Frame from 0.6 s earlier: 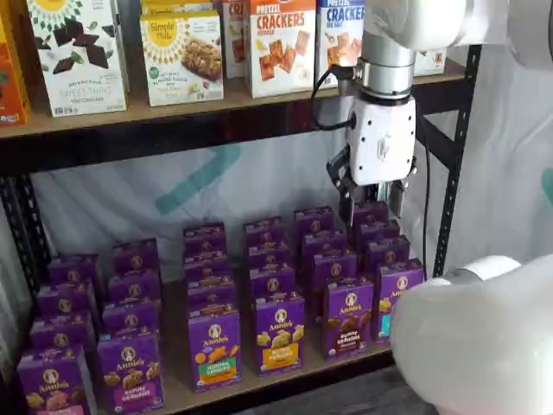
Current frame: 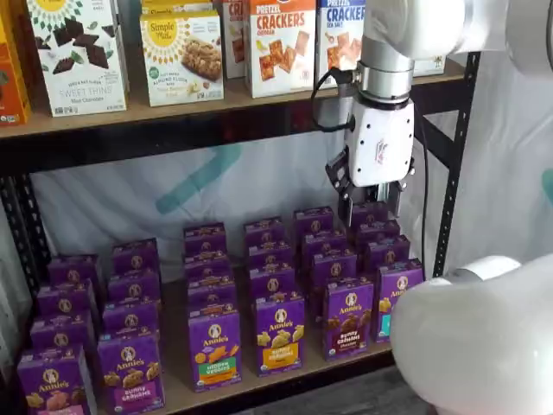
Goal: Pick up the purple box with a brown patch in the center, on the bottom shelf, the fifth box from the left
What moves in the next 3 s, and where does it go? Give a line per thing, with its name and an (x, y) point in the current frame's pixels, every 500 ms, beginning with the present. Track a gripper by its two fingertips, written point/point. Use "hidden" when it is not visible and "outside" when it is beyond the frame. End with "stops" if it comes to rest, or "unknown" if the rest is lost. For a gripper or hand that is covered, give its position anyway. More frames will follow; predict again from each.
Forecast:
robot gripper: (348, 227)/(397, 217) (345, 240)/(389, 231) (340, 252)/(382, 244) (339, 266)/(378, 257) (338, 283)/(374, 275) (333, 290)/(368, 283) (330, 294)/(363, 288)

